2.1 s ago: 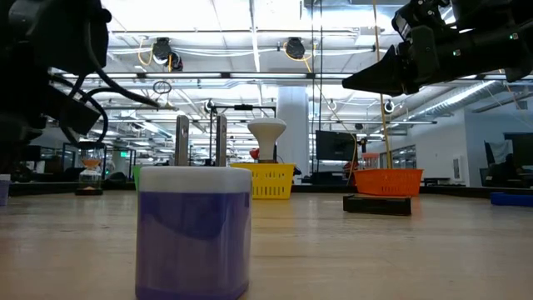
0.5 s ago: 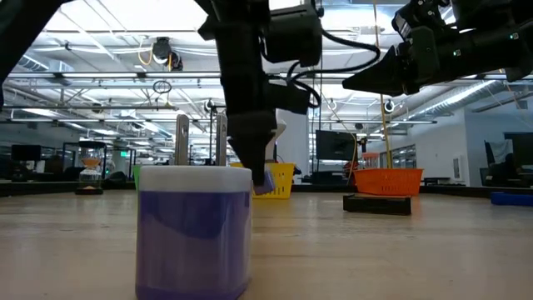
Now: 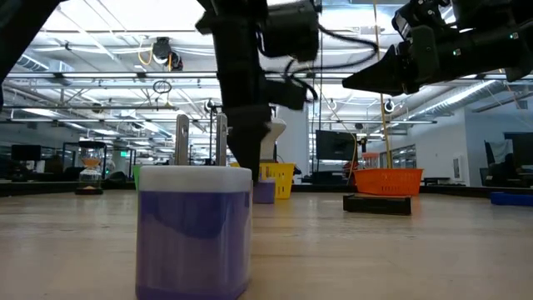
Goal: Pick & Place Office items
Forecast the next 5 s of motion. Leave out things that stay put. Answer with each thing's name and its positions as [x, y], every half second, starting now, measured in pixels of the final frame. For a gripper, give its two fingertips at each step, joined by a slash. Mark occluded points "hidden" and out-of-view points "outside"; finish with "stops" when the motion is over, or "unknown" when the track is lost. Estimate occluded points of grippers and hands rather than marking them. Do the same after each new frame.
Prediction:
purple and white plug adapter: [263, 188] [263, 188] [263, 188] [263, 188] [263, 188] [263, 188] [263, 188] [263, 188] [265, 188] [267, 188] [268, 169]
robot's left gripper: [252, 176]/[251, 183] [242, 95]/[240, 96] [214, 81]/[212, 79] [196, 84]/[195, 82] stops
robot's right gripper: [341, 83]/[341, 83] [341, 83]/[341, 83] [342, 84]/[342, 84] [341, 83]/[341, 83] [340, 75]/[340, 76] [328, 102]/[328, 102] [287, 142]/[296, 148] [258, 164]/[280, 168] [254, 173]/[277, 174] [256, 194]/[273, 193] [255, 144]/[265, 147]

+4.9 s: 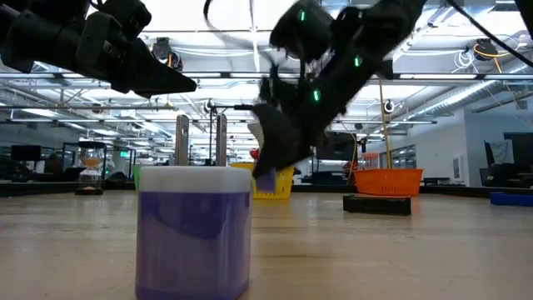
purple and white plug adapter: [266, 178] [277, 134] [272, 164] hidden hidden hidden hidden hidden hidden hidden hidden
yellow plastic basket: [262, 181] [262, 181] [262, 181] [263, 181] [264, 181] [265, 181] [270, 181] [274, 181] [272, 181] [269, 181] [267, 181]
robot's left gripper: [197, 84]/[195, 83] [196, 85]/[195, 83] [196, 85]/[195, 83] [196, 85]/[195, 83] [196, 85]/[195, 83] [196, 85]/[195, 83] [196, 85]/[195, 83] [196, 85]/[195, 83] [196, 85]/[195, 83] [196, 85]/[195, 83] [200, 70]/[199, 67]
robot's right gripper: [252, 169]/[263, 171] [267, 135]/[276, 138] [262, 159]/[270, 160] [261, 174]/[269, 174] [264, 174]/[273, 172] [264, 174]/[273, 172] [265, 166]/[280, 163] [315, 136]/[320, 135] [318, 175]/[318, 175] [302, 156]/[302, 156] [336, 118]/[336, 118]

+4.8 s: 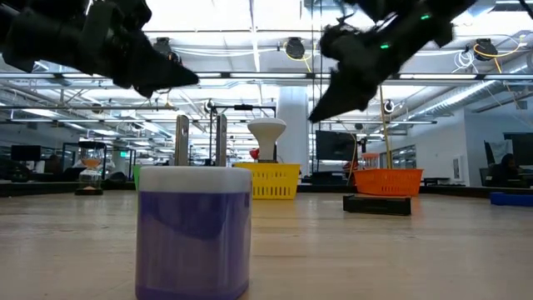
black hourglass with white sand: hidden hidden hidden hidden hidden hidden hidden hidden [398, 124] [400, 142] [403, 165]
robot's left gripper: [198, 79]/[197, 77] [203, 59]/[202, 55] [197, 54]/[195, 51] [193, 54]/[190, 51] [193, 54]/[191, 51] [191, 61]/[189, 58] [191, 61]/[189, 58] [197, 65]/[195, 62] [198, 67]/[197, 64] [198, 67]/[197, 64] [205, 79]/[205, 76]
robot's right gripper: [311, 120]/[311, 120] [377, 101]/[377, 101] [462, 59]/[461, 59] outside outside outside outside outside [420, 102]/[420, 102] [408, 154]/[410, 152] [401, 159]/[404, 157]

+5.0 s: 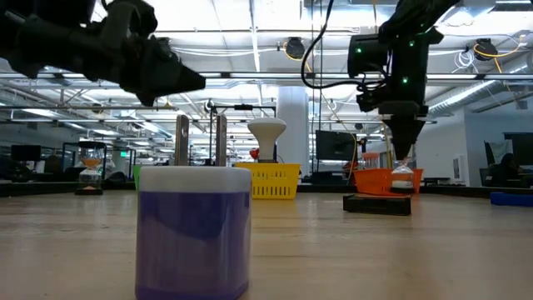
black hourglass with white sand: [403, 165] [398, 168] [393, 171] [393, 171] [390, 164] [386, 129] [389, 152] [390, 165] [388, 171] stops
robot's left gripper: [205, 79]/[205, 76] [218, 87]/[218, 85] [218, 87]/[218, 85] stops
robot's right gripper: [401, 159]/[404, 157] [392, 159]/[397, 158] [388, 154]/[395, 151] [383, 148]/[397, 152] [375, 159]/[386, 160] [377, 119]/[386, 120] [379, 143]/[389, 144] [379, 156]/[389, 157] [377, 162]/[389, 162] [375, 159]/[391, 159] [372, 125]/[381, 127]

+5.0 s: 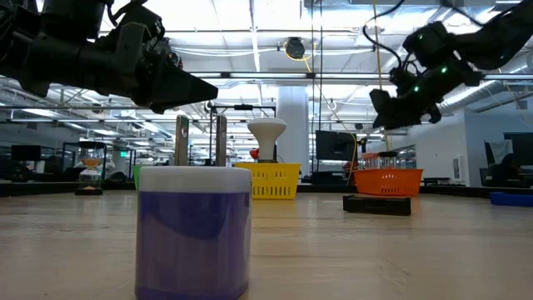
robot's left gripper: [217, 91]/[217, 89] [217, 92]/[217, 89] [215, 92]/[215, 90] [197, 89]/[197, 86] [164, 112]/[163, 111] [120, 103]/[115, 101] [39, 110]/[25, 107] [3, 96]/outside outside outside outside
robot's right gripper: [372, 125]/[381, 127] [354, 109]/[356, 110] [352, 106]/[354, 107] stops

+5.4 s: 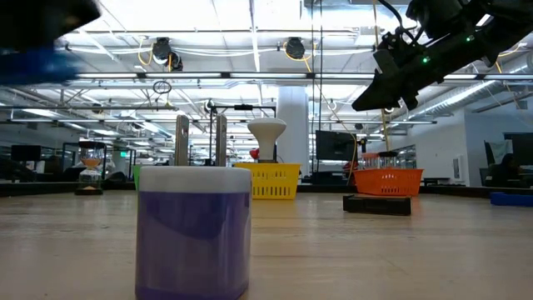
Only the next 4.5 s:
flat blue block: [32, 67] [120, 98] [160, 134] [161, 160] hidden hidden hidden hidden hidden hidden
robot's left gripper: [47, 85]/[3, 74] [158, 78]/[166, 76] [164, 136]/[175, 136] [157, 159]/[169, 160] [155, 173]/[167, 174] [154, 173]/[169, 174] [176, 161]/[189, 161] [182, 164]/[186, 164] [184, 173]/[185, 173] [181, 168]/[182, 167]

